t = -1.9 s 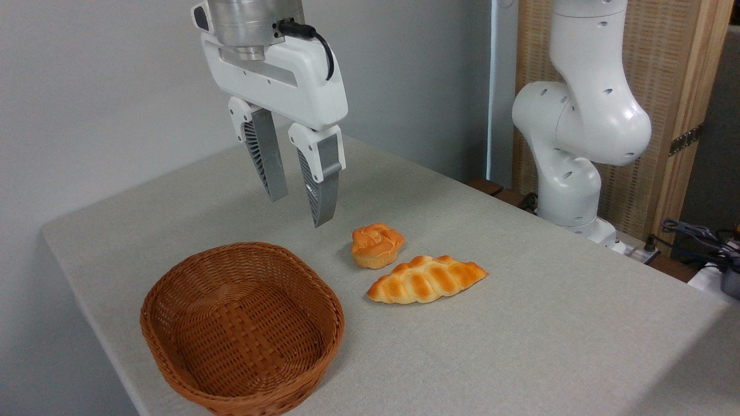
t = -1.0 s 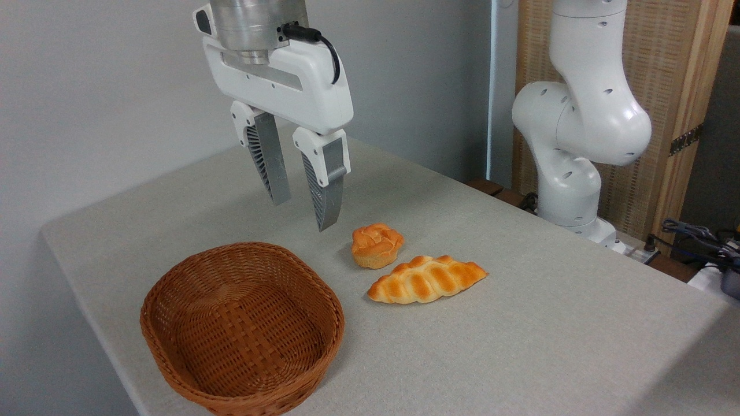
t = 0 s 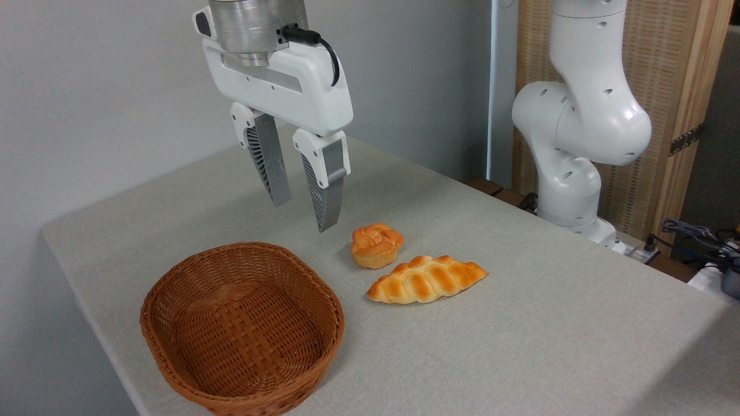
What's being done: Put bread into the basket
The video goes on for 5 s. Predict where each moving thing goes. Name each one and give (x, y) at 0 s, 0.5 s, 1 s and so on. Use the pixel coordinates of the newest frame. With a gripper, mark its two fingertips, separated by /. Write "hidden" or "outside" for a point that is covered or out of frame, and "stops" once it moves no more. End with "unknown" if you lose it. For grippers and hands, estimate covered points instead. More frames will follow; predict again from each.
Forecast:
white gripper with gray fingers: (282, 203)/(326, 229) (283, 203)/(326, 229) (287, 206)/(329, 232) (321, 205)/(359, 232) (388, 211)/(413, 245) (412, 236)/(429, 273) (422, 250)/(436, 287) (423, 255)/(437, 291) (423, 257)/(436, 291) (425, 263)/(434, 286) (424, 259)/(432, 279)

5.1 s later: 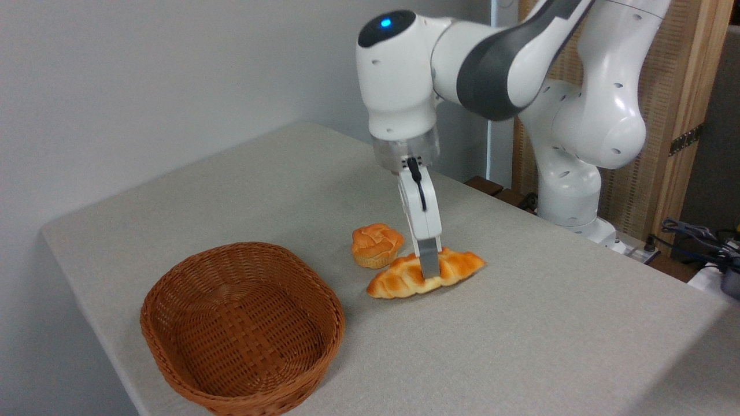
long braided bread loaf: (424, 273) (379, 252) (305, 243) (247, 263) (228, 287) (231, 295) (237, 300) stops
white gripper with gray fingers: (423, 258)/(431, 277) (380, 236)/(388, 255) (308, 226)/(320, 243) (250, 244)/(264, 261) (226, 266)/(243, 287) (222, 257)/(244, 285) (219, 234)/(248, 270) (249, 222)/(287, 251) (275, 213)/(319, 237) (276, 204)/(323, 228) (273, 202)/(317, 226)

